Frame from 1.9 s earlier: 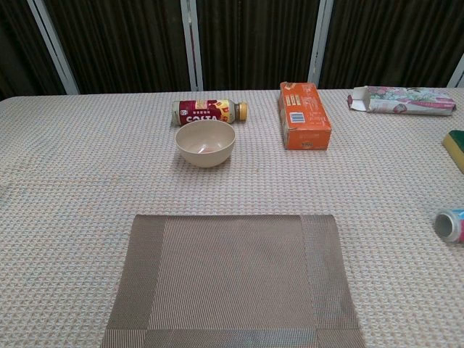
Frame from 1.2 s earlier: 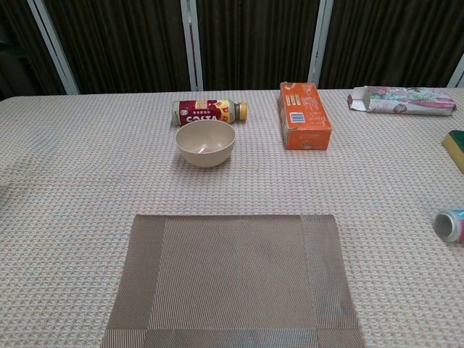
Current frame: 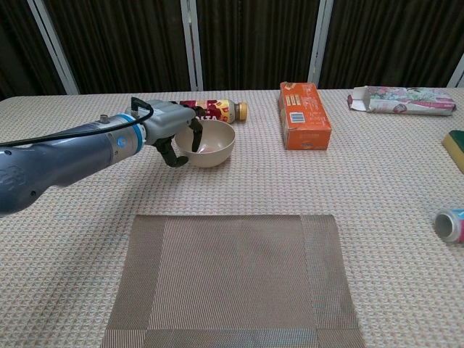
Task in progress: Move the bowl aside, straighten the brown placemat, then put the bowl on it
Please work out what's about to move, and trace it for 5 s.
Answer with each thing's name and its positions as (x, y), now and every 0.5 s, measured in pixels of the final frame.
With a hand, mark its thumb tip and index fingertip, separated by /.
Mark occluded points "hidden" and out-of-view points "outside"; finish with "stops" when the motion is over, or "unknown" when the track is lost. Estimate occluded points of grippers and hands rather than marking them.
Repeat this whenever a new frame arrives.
beige bowl: (206, 144) (193, 141) (98, 112) (31, 139) (4, 158) (4, 165) stops
left robot hand: (187, 159)/(194, 150) (175, 143)/(181, 130) (78, 112)/(83, 99) outside (14, 167)/(48, 95) (36, 234)/(77, 180) (60, 326)/(97, 293) (80, 347)/(113, 341) (93, 347)/(125, 347) (102, 347)/(131, 347) (107, 347)/(128, 347)

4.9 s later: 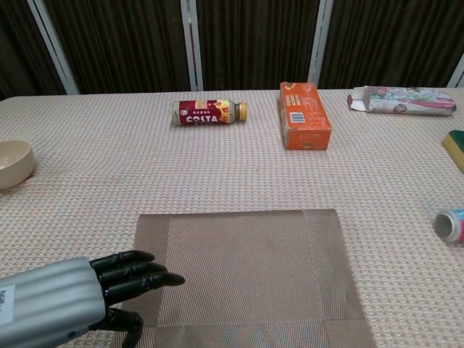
brown placemat: (241, 282) (241, 282) (242, 281) (243, 280) (235, 266) (219, 241) (213, 236) (214, 241) stops
left robot hand: (105, 347)/(126, 347) (112, 347)/(133, 347) (120, 347)/(133, 347) (127, 344)/(135, 345) (168, 186)/(173, 184) (132, 124)/(135, 118) (61, 123)/(63, 79) outside outside outside outside
right robot hand: outside outside outside outside outside outside outside outside (463, 283)/(368, 208) (401, 331)/(306, 256) (369, 337)/(284, 269)

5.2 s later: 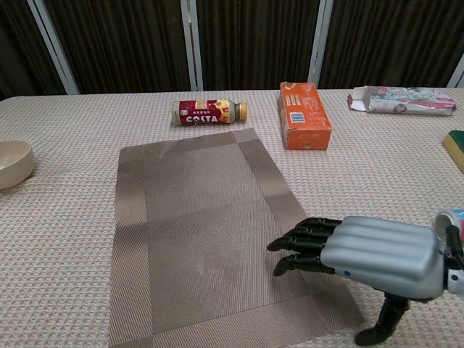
brown placemat: (214, 241) (214, 241) (213, 239) (219, 243) (245, 255) (326, 226) (325, 215) (320, 220) stops
left robot hand: outside outside outside outside outside outside outside outside (64, 185)/(105, 101) (144, 204)/(183, 148) (170, 221)/(208, 172)
right robot hand: (357, 340)/(275, 275) (353, 326)/(276, 263) (336, 307)/(277, 264) (327, 289)/(321, 289) (381, 283)/(377, 286) (441, 165)/(432, 166) (422, 123)/(401, 112) (463, 65)/(423, 24) outside outside outside

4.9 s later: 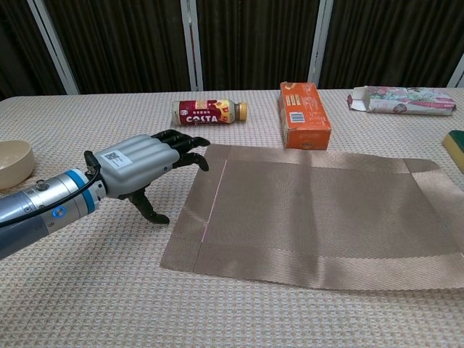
brown placemat: (320, 220) (320, 220) (325, 220) (329, 218) (330, 217) (328, 217) (304, 225) (236, 246) (211, 253) (204, 255) (203, 256)
left robot hand: (168, 221)/(207, 170) (176, 221)/(213, 179) (185, 223)/(219, 189) (194, 222)/(223, 198) (199, 224)/(216, 213) (195, 216)/(203, 213) (161, 217)/(167, 215) (75, 257)/(88, 251) (41, 256)/(74, 237) (24, 155)/(33, 100) outside

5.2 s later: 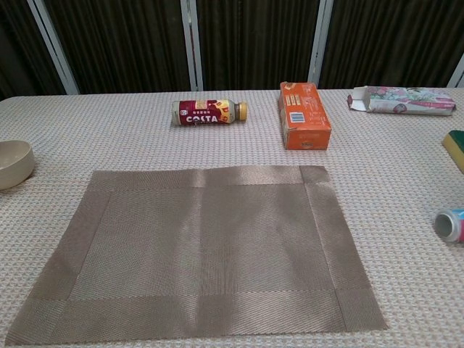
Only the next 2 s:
beige bowl: (4, 165) (6, 163) (60, 144) (167, 156) (228, 211)
left robot hand: outside (0, 170)/(0, 154) (37, 142)/(40, 129) (136, 160)/(143, 147) (201, 218)/(208, 207)

